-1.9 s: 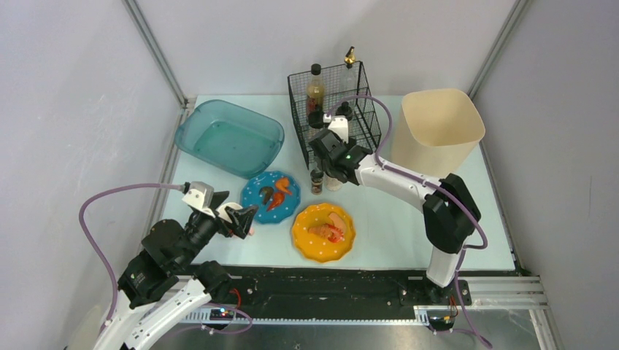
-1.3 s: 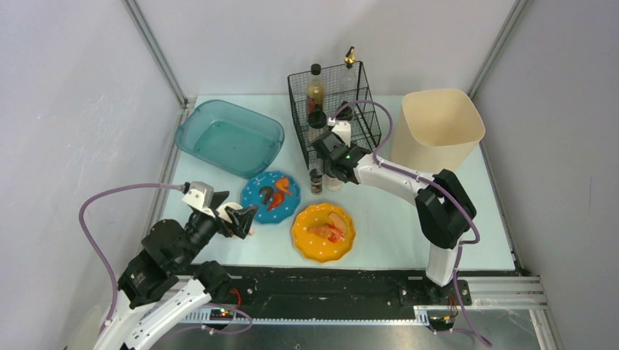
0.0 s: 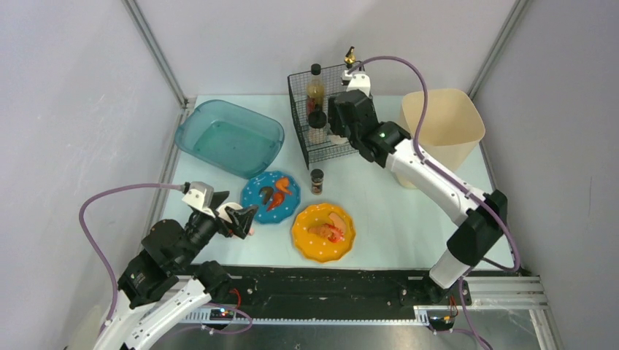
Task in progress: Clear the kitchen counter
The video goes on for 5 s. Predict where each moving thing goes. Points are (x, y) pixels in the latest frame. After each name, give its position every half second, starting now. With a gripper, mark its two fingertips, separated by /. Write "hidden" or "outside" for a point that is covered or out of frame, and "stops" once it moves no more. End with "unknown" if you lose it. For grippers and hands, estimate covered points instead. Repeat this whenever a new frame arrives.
white shaker jar with black lid: (338, 131) (331, 135) (325, 139) (320, 143) stops
small brown spice jar: (316, 181) (316, 181) (316, 181) (316, 181) (316, 181) (316, 181) hidden hidden hidden hidden (362, 131)
robot's right gripper: (334, 120)/(354, 119) (320, 121)/(339, 119) (313, 131)/(331, 127) (313, 136)/(330, 133) (312, 147)/(337, 142) (306, 166)/(333, 159) (302, 179)/(328, 173) (302, 176)/(323, 171) (313, 170)/(324, 168) (335, 142)/(348, 141) (363, 116)/(375, 118)

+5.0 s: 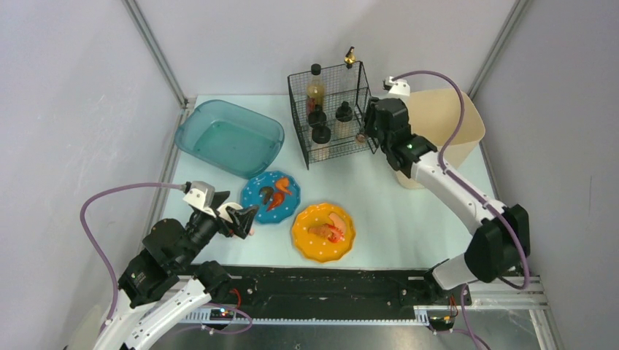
small brown spice jar: (364, 132) (349, 120) (345, 128) (344, 129) (344, 135) stops
robot's right gripper: (365, 118)/(377, 119) (350, 105)/(361, 107) (344, 115)/(355, 116) (343, 116)/(353, 117) (342, 123)/(353, 123) (340, 127)/(351, 127) (335, 128)/(354, 127) (339, 119)/(369, 120) (355, 195)/(384, 193) (354, 237)/(375, 240) (347, 239)/(363, 245)

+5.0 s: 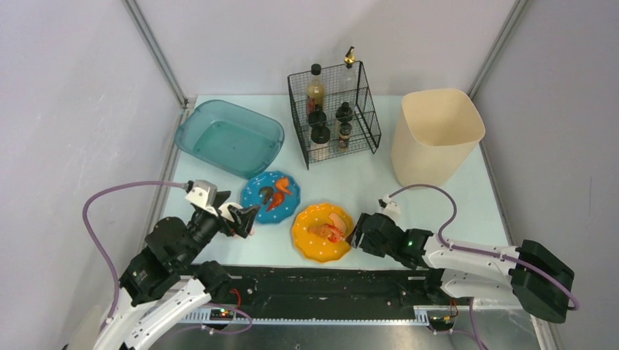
orange dotted plate: (323, 232) (323, 232) (321, 233) (327, 236) (338, 235) (339, 215) (347, 166) (370, 121) (412, 95) (453, 99) (464, 106)
brown fried chicken piece: (320, 231) (320, 231) (318, 231) (324, 235) (335, 234) (336, 213) (338, 177) (355, 139) (392, 110) (429, 112) (440, 122)
pink salmon slice: (337, 221) (337, 221) (336, 221) (340, 224) (351, 222) (352, 200) (362, 152) (388, 110) (432, 88) (474, 93) (483, 100)
red and white shrimp: (334, 234) (334, 234) (332, 233) (338, 236) (350, 235) (351, 214) (360, 166) (383, 123) (424, 99) (464, 103) (469, 112)
robot's right gripper: (347, 239)/(364, 245) (347, 239)/(356, 242) (347, 238)/(349, 239) (353, 240)/(353, 240) (368, 238)/(368, 238) (370, 219)/(370, 219) (377, 170)/(377, 170) (399, 128)/(399, 128) (444, 110)/(444, 110) (483, 116)/(483, 116) (497, 120)/(497, 120)

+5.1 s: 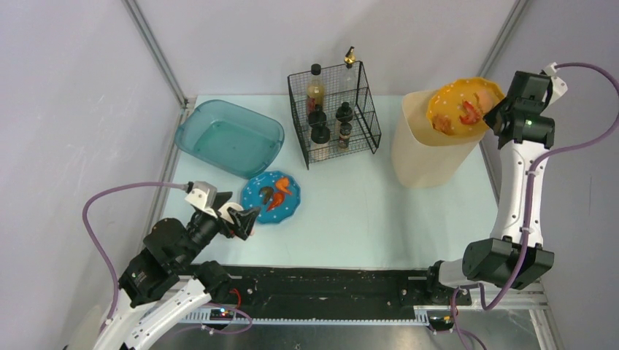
orange dotted plate: (465, 107) (455, 109) (447, 105) (454, 63) (398, 86) (351, 133) (319, 173) (304, 192) (298, 200) (297, 206) (296, 207)
pink salmon slice: (485, 102) (421, 113) hidden hidden hidden hidden hidden hidden hidden hidden hidden
red and white shrimp: (469, 114) (438, 121) hidden hidden hidden hidden hidden hidden hidden hidden hidden
robot's left gripper: (233, 193)/(259, 206) (233, 193)/(259, 207) (233, 193)/(259, 207) (233, 193)/(259, 207) (233, 193)/(260, 206) (236, 193)/(262, 204) (252, 195)/(275, 197) (255, 198)/(276, 197) (255, 199)/(273, 198) (263, 203)/(272, 203) (266, 206)/(270, 206)
robot's right gripper: (496, 120)/(496, 120) (485, 109)/(485, 109) (478, 92)/(478, 92) (480, 64)/(480, 64) (439, 76)/(439, 76) (382, 123)/(382, 123) (349, 157)/(349, 157) (335, 170)/(335, 170) (327, 177)/(327, 177) stops

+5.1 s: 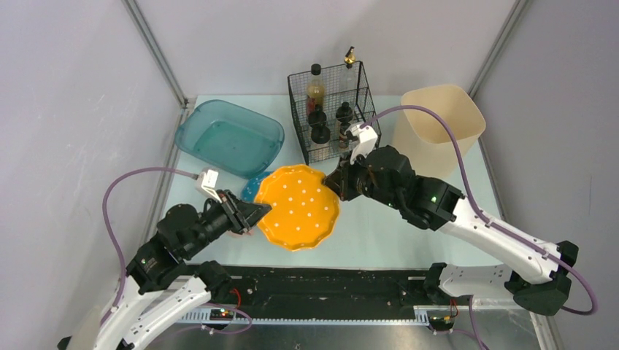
orange dotted plate: (296, 207) (291, 208) (290, 210) (292, 217) (271, 184) (249, 151) (229, 129) (218, 130) stops
robot's left gripper: (266, 206)/(270, 206) (260, 205)/(264, 205) (259, 203)/(263, 203) (263, 201)/(267, 201) (255, 179)/(258, 176) (228, 151)/(231, 147) (203, 138)/(205, 133) (195, 134)/(196, 129) (199, 144)/(201, 139) (200, 140)/(201, 135) (197, 141)/(201, 126)
robot's right gripper: (325, 179)/(325, 179) (320, 180)/(320, 180) (316, 175)/(323, 173) (341, 163)/(349, 162) (361, 177)/(369, 176) (361, 195)/(368, 194) (365, 201)/(373, 199) (370, 204)/(377, 202) (366, 207)/(373, 205) stops

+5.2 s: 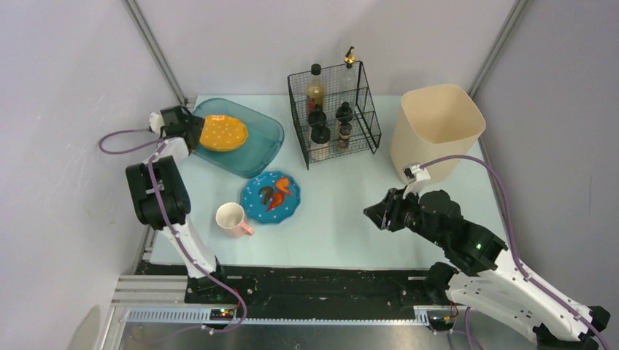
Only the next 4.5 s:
blue dotted plate: (271, 197) (271, 197) (271, 197) (271, 197) (271, 197) (271, 197) (271, 197) (270, 197) (272, 203) (284, 217)
orange chicken wing: (283, 185) (283, 185) (283, 185) (283, 185) (283, 185) (283, 185) (283, 185) (286, 183) (290, 187) (300, 197)
red toy drumstick: (276, 201) (276, 201) (276, 201) (276, 201) (276, 201) (276, 201) (276, 201) (275, 201) (278, 206) (290, 220)
dark curved food piece: (266, 194) (266, 194) (266, 194) (266, 194) (266, 194) (266, 194) (266, 194) (265, 194) (267, 200) (279, 215)
robot's left gripper: (195, 141)/(201, 121) (189, 144)/(196, 120) (184, 143)/(193, 119) (196, 142)/(209, 119) (230, 169)/(249, 156) (230, 188)/(253, 183) stops
robot's right gripper: (365, 210)/(374, 208) (366, 214)/(374, 212) (355, 221)/(368, 218) (323, 223)/(337, 221) (307, 211)/(321, 212) (299, 198)/(310, 200) (298, 192)/(306, 194) (294, 191)/(297, 192) (296, 193)/(296, 193) (310, 206)/(310, 206)

